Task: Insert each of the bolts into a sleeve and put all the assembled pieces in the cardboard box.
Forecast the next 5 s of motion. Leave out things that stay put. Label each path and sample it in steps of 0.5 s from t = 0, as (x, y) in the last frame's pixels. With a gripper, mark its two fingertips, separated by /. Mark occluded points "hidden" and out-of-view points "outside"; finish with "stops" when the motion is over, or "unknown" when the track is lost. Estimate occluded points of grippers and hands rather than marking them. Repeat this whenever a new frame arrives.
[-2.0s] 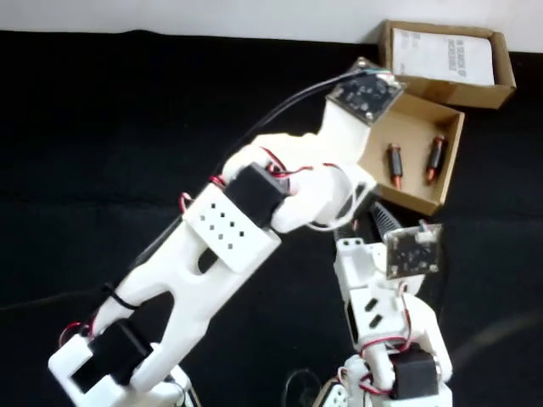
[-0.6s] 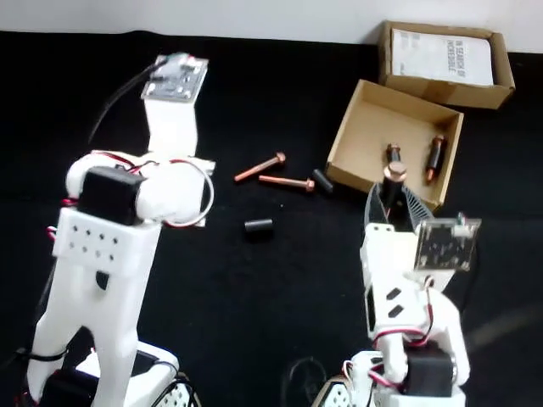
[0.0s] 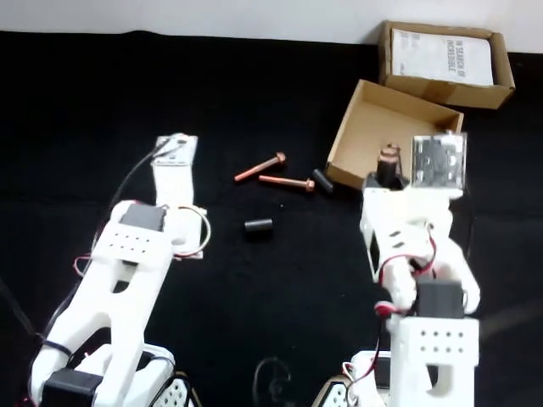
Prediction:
copper bolt: (387, 171) (386, 154) (397, 168) (381, 153) hidden hidden hidden hidden hidden (357, 153) (357, 153)
black sleeve: (387, 173) (386, 151) hidden hidden hidden hidden hidden hidden hidden (357, 152) (357, 152)
left gripper: (176, 220)/(188, 223) (173, 231)/(182, 232) (173, 229)/(182, 231) (170, 229)/(178, 231) (166, 227)/(175, 229) (166, 227)/(175, 229) (166, 227)/(175, 229) (166, 227)/(175, 229) (162, 227)/(171, 228) stops
right gripper: (372, 175)/(400, 177) (377, 156)/(396, 157) (392, 154)/(410, 156) (375, 146)/(392, 148) (357, 150)/(375, 150) (340, 162)/(361, 159) (323, 174)/(347, 167) (313, 181)/(338, 172) (312, 180)/(337, 168) (320, 172)/(344, 158) (320, 178)/(343, 163)

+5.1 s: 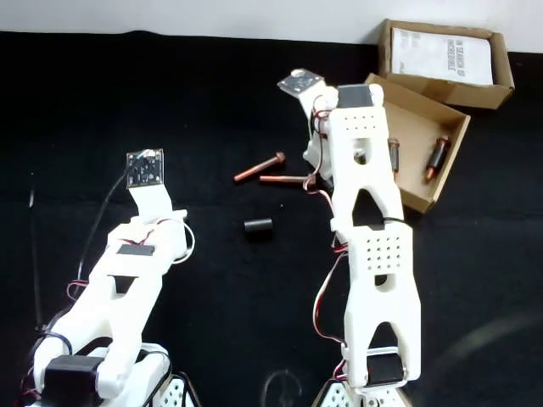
right gripper: (320, 180)/(343, 165) (318, 179)/(341, 165) (316, 180)/(340, 166) (316, 187)/(339, 174) (316, 189)/(338, 177) (316, 190)/(337, 178) (316, 190)/(336, 178) (316, 186)/(334, 176) (316, 182)/(331, 173) (339, 157)/(355, 149) (403, 147)/(421, 145)

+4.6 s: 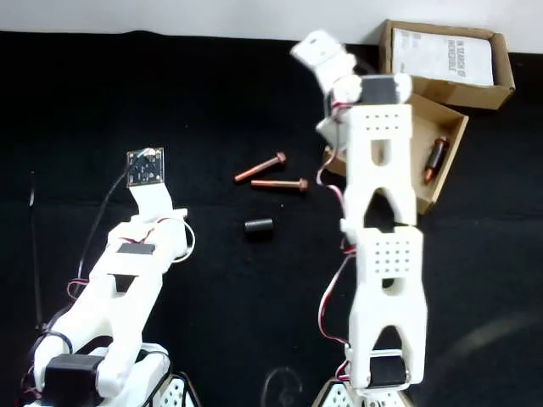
left gripper: (163, 222)/(171, 224) (163, 220)/(171, 221) (165, 209)/(175, 212) (171, 186)/(183, 189) (195, 175)/(205, 183) (230, 173)/(236, 186) (264, 170)/(266, 190) (280, 173)/(280, 194) (282, 180)/(282, 197) (285, 178)/(286, 186) (283, 140)/(289, 147)
right gripper: (345, 151)/(361, 142) (417, 146)/(436, 145) (482, 188)/(503, 195) (511, 258)/(530, 272) (520, 290)/(538, 306) (517, 297)/(534, 313) (513, 303)/(529, 319) (519, 300)/(535, 316) (522, 296)/(538, 312) (514, 286)/(532, 301) (476, 248)/(500, 257)

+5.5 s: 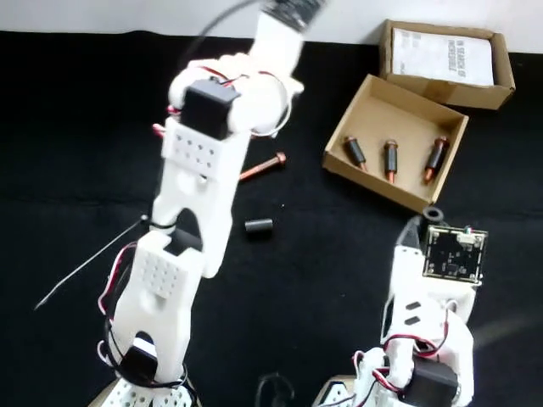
copper bolt: hidden hidden (357, 101) (385, 120) (309, 91) (303, 102) (316, 123) (340, 146) (355, 167) stops
black sleeve: (430, 222) (398, 210) (365, 198) (357, 198) (356, 198) (355, 198) (355, 198) (353, 198) hidden hidden hidden
left gripper: (265, 103)/(275, 108) (304, 100)/(315, 106) (343, 97)/(356, 105) (382, 112)/(397, 121) (296, 84)/(324, 95) (290, 95)/(318, 107) (305, 116)/(328, 129) (333, 136)/(352, 150) (350, 156)/(367, 171) (349, 154)/(366, 169) (345, 157)/(364, 171)
right gripper: (417, 217)/(442, 221) (384, 205)/(409, 209) (351, 194)/(376, 197) (342, 193)/(368, 196) (341, 193)/(365, 196) (341, 193)/(365, 196) (341, 193)/(365, 196) (339, 194)/(362, 196) (332, 199)/(355, 200) (332, 197)/(355, 199) (337, 193)/(360, 195)

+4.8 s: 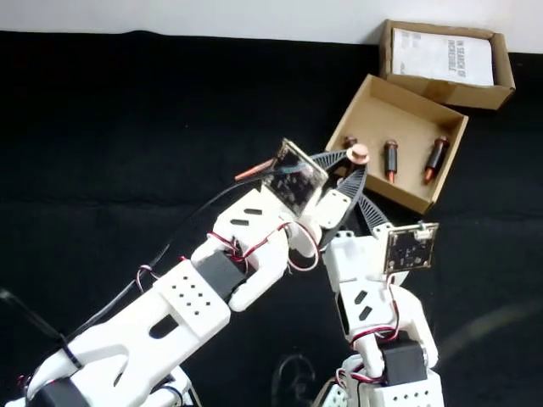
copper bolt: (353, 165) (349, 174) (349, 183) (355, 189) (392, 135) (426, 88) (451, 82) hidden (421, 144) (406, 157) hidden
black sleeve: hidden hidden (348, 193) (353, 195) (390, 141) (424, 93) (450, 81) hidden hidden hidden (411, 161)
left gripper: (347, 153)/(365, 167) (341, 161)/(362, 176) (327, 179)/(356, 197) (305, 208)/(346, 231) (236, 189)/(259, 200) (175, 177)/(181, 177) (157, 187)/(163, 187) (155, 193)/(161, 193) (155, 194)/(161, 194) stops
right gripper: (338, 193)/(361, 195) (337, 192)/(359, 194) (338, 189)/(362, 191) (343, 185)/(367, 187) (378, 129)/(406, 132) (410, 81)/(439, 86) (437, 78)/(462, 83) (443, 99)/(463, 104) (413, 136)/(431, 139) (398, 151)/(416, 153) (399, 155)/(423, 159)

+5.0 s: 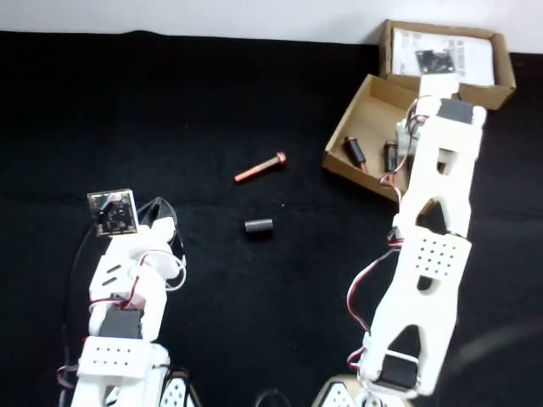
black sleeve: (411, 161) hidden (403, 155) stops
left gripper: (156, 198)/(162, 198) (156, 198)/(162, 198) (153, 202)/(159, 203) (145, 201)/(151, 201) (141, 200)/(147, 200) (139, 199)/(145, 199) (142, 203)/(148, 203) (146, 207)/(152, 207) (149, 212)/(156, 212) (154, 197)/(163, 198) (168, 179)/(180, 182)
right gripper: (399, 155)/(423, 159) (393, 126)/(417, 128) (317, 156)/(340, 145) (266, 215)/(279, 194) (258, 233)/(267, 211) (257, 234)/(262, 218) (310, 195)/(320, 186) (377, 148)/(392, 145) (444, 100)/(465, 103) outside outside

